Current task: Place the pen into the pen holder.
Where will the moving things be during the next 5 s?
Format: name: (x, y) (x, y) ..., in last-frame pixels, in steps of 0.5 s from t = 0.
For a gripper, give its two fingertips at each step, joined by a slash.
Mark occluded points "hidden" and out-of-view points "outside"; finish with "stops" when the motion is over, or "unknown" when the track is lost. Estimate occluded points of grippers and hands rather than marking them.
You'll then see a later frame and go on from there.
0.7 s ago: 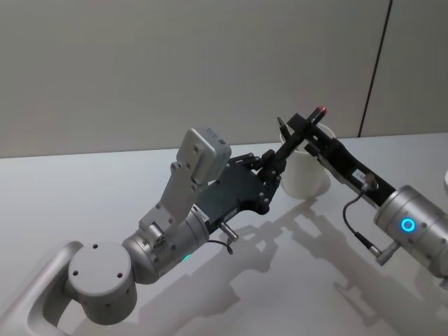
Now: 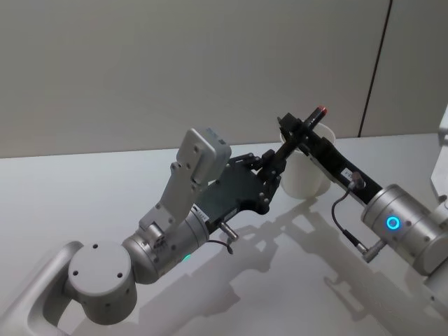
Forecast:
black marker with red ends: (290, 146) (290, 146) (290, 146) (290, 146) (289, 145) (289, 145) (294, 143) (306, 136) (332, 113) (351, 91) (354, 81)
robot's left gripper: (272, 158)/(280, 164) (272, 158)/(280, 164) (272, 158)/(280, 164) (272, 158)/(280, 164) (272, 158)/(280, 164) (268, 152)/(287, 168) (259, 145)/(297, 176) stops
robot's right gripper: (286, 117)/(305, 141) (283, 119)/(303, 142) (278, 119)/(297, 140) (281, 124)/(291, 135) (285, 128)/(289, 133) (285, 128)/(289, 133) (285, 128)/(289, 133) (306, 115)/(310, 120) (335, 95)/(339, 99) (350, 68)/(356, 71) (349, 61)/(356, 61)

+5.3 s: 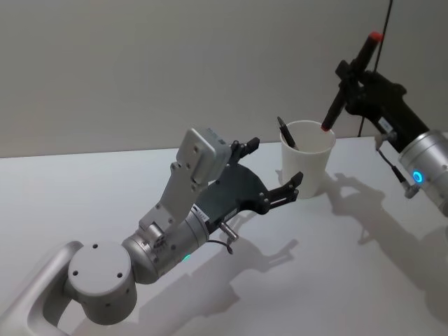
black marker with red ends: (351, 82) (340, 96) (329, 116) (318, 146) (311, 160) stops
robot's left gripper: (258, 144)/(298, 177) (258, 144)/(298, 177) (258, 144)/(298, 177) (258, 144)/(298, 177) (258, 144)/(298, 177) (258, 144)/(298, 177) (239, 136)/(280, 167) (199, 122)/(243, 147) (186, 118)/(231, 141) stops
robot's right gripper: (341, 66)/(350, 65) (329, 84)/(338, 81) (318, 92)/(326, 89) (303, 96)/(326, 87) (294, 101)/(334, 84) (309, 92)/(352, 77) (316, 103)/(359, 88) (329, 127)/(374, 112) (342, 150)/(389, 135) (345, 155)/(392, 140) (344, 155)/(392, 140)

